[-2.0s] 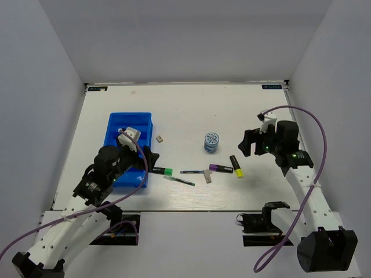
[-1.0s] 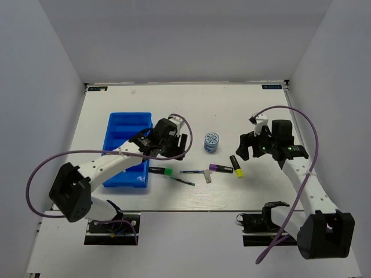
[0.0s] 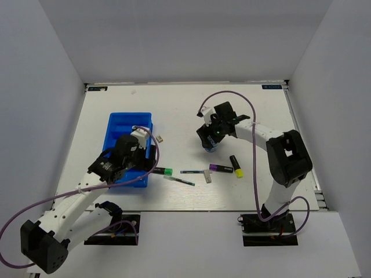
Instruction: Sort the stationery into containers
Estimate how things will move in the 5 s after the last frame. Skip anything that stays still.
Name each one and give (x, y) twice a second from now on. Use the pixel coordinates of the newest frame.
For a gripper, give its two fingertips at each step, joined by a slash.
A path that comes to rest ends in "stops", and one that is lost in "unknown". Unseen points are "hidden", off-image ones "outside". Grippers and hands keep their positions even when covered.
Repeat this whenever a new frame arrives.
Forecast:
round blue jar: (212, 142) (212, 142) (210, 138) (166, 124) (141, 121) (138, 122) stops
robot's left gripper: (138, 158)/(155, 162) (138, 158)/(155, 163) (141, 157)/(150, 160) (120, 147)/(127, 147) (113, 147)/(122, 145) (113, 147)/(122, 145) (113, 147)/(122, 145) (121, 147)/(122, 147) (155, 135)/(165, 134) (166, 133)/(175, 130) (154, 137)/(163, 134)
robot's right gripper: (204, 146)/(214, 135) (205, 147)/(215, 135) (205, 142)/(212, 132) (162, 125)/(165, 113) (139, 126)/(142, 115) (131, 126)/(134, 113) (135, 128)/(139, 115) (134, 107)/(134, 107) (198, 102)/(199, 102) (231, 142)/(236, 141) (233, 140)/(236, 141)

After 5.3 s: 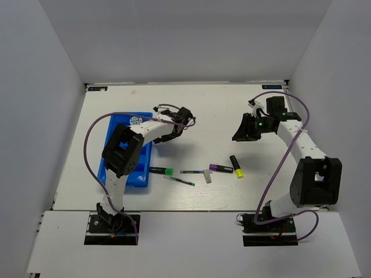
robot's left gripper: (153, 140)/(162, 137) (156, 139)/(165, 136) (154, 139)/(162, 135) (158, 138)/(161, 136) (164, 135)/(167, 133) (136, 128)/(140, 125) (132, 138)/(135, 136) (127, 136)/(137, 129) (173, 143)/(183, 143) (202, 170)/(214, 169) (202, 176)/(214, 174)
robot's right gripper: (233, 139)/(236, 139) (232, 139)/(236, 140) (235, 137)/(239, 138) (237, 136)/(241, 138) (238, 136)/(242, 137) (238, 136)/(242, 138) (237, 137)/(242, 140) (237, 137)/(242, 140) (234, 144)/(241, 144) (244, 146)/(253, 146) (246, 145)/(255, 146)

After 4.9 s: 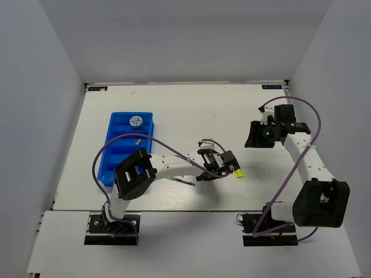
blue pen: hidden hidden hidden (197, 171) (197, 171) (197, 171) (197, 171) (197, 171) (195, 174) (192, 178) (192, 178)
robot's left gripper: (202, 176)/(213, 175) (202, 177)/(212, 175) (205, 175)/(209, 175) (171, 141)/(175, 140) (124, 136)/(127, 133) (124, 137)/(127, 135) (128, 133)/(129, 132) (164, 141)/(179, 142) (143, 163)/(160, 166) (139, 172)/(156, 175) (138, 172)/(155, 175)
robot's right gripper: (246, 146)/(255, 146) (248, 144)/(257, 145) (248, 144)/(257, 145) (246, 146)/(249, 146) (243, 147)/(249, 148) (240, 148)/(250, 148) (239, 153)/(247, 152) (233, 167)/(242, 163) (234, 168)/(242, 164) (235, 167)/(243, 163) (237, 166)/(241, 164)

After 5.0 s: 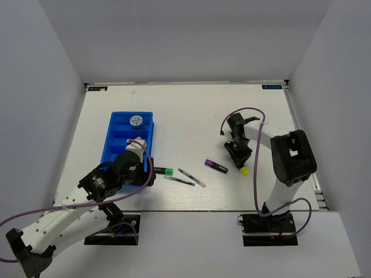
yellow-capped highlighter: (239, 164) (201, 135) (145, 142) (133, 138) hidden (122, 155) hidden hidden hidden (122, 155) hidden
purple-capped highlighter: (216, 167) (216, 167) (216, 167) (216, 167) (216, 167) (216, 167) (216, 167) (216, 167) (217, 166) (194, 149) hidden
robot's left gripper: (138, 172)/(155, 175) (139, 154)/(156, 158) (145, 145)/(160, 152) (145, 152)/(159, 160) (143, 156)/(157, 163) (140, 158)/(145, 160) (143, 162)/(160, 167) (143, 162)/(159, 167) (141, 163)/(157, 168) (140, 162)/(156, 168) (145, 156)/(160, 163)
robot's right gripper: (237, 166)/(241, 164) (198, 137)/(200, 134) (142, 142)/(142, 139) (126, 147)/(127, 144) (126, 148)/(128, 142) (159, 128)/(162, 122) (211, 168)/(214, 155) (214, 169)/(218, 157) (216, 167)/(217, 163) (201, 161)/(203, 157) (145, 139)/(146, 135)

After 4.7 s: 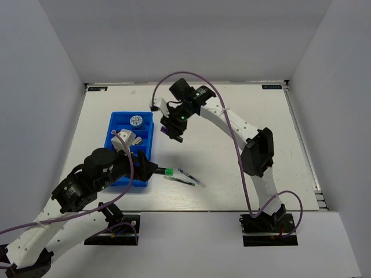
robot's left gripper: (142, 159)/(157, 165) (146, 155)/(160, 163) (143, 158)/(157, 166) (148, 163)/(148, 163) (145, 164)/(151, 167) (162, 170)/(165, 177) (165, 168)/(166, 174) (161, 166)/(162, 172) (161, 167)/(162, 173) (171, 161)/(172, 166) (147, 136)/(150, 141)
robot's right gripper: (170, 138)/(171, 134) (132, 138)/(133, 135) (127, 150)/(129, 143) (136, 131)/(136, 131) (175, 164)/(175, 158) (215, 157)/(215, 157) (227, 160)/(227, 160) (227, 158)/(227, 158) (229, 156)/(229, 156) stops

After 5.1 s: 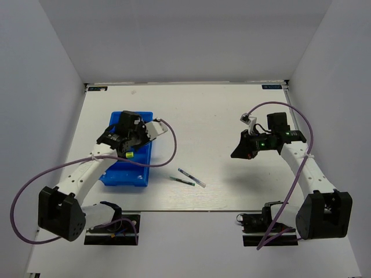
blue pen: (192, 178) (192, 178) (192, 178) (192, 178) (192, 178) (192, 177) (192, 176) (177, 164) (148, 155) (125, 151) (126, 155)
robot's left gripper: (141, 137)/(144, 142) (133, 148)/(136, 152) (129, 143)/(136, 152) (159, 148)/(166, 156) (145, 169)/(158, 181) (141, 172)/(154, 183) (139, 172)/(152, 183) (141, 163)/(155, 175) (147, 159)/(158, 174) (153, 160)/(162, 177) (152, 164)/(162, 181)
robot's right gripper: (231, 155)/(231, 155) (232, 154)/(232, 154) (232, 156)/(234, 155) (214, 171)/(215, 170) (198, 179)/(199, 176) (194, 178)/(195, 174) (191, 177)/(192, 175) (187, 171)/(187, 171) (145, 152)/(145, 152) (123, 153)/(123, 153) (124, 159)/(124, 156)

